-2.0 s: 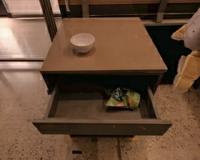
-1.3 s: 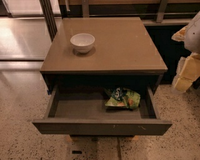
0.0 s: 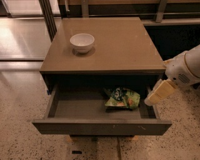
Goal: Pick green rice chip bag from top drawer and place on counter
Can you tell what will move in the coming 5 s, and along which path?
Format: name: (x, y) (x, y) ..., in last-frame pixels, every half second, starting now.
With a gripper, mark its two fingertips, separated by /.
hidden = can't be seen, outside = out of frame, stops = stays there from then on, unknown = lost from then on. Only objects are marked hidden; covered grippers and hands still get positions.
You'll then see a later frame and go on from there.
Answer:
robot gripper: (146, 103)/(163, 63) (139, 106)/(159, 72) (132, 108)/(154, 79) (125, 105)/(146, 79) (122, 105)/(142, 80) (122, 105)/(141, 81) (119, 105)/(137, 82) (116, 105)/(133, 83) (115, 108)/(132, 85) (118, 110)/(133, 90) (120, 109)/(131, 95)

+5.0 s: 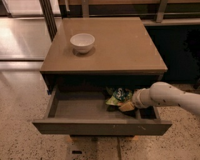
green rice chip bag: (122, 98) (123, 98) (123, 98) (125, 97) (128, 97) (132, 92) (136, 86) (138, 78) (139, 72) (139, 63) (139, 54)
robot gripper: (120, 109)/(131, 95) (121, 107)/(127, 100) (121, 106)/(127, 101) (125, 105)/(130, 98) (129, 103)/(133, 96) (134, 99)/(139, 91) (138, 94)/(144, 85) (141, 86)/(147, 76) (143, 79)/(148, 69) (142, 70)/(147, 61) (141, 61)/(146, 53)

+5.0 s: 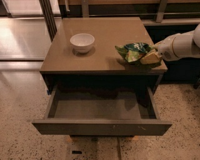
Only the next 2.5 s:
green rice chip bag: (139, 54) (139, 50) (139, 49) (139, 49) (140, 49) (142, 49)
robot gripper: (141, 61)/(146, 53) (140, 56)/(145, 48) (139, 54)/(144, 48) (139, 54)/(144, 48) (140, 55)/(145, 48) (142, 55)/(147, 48)

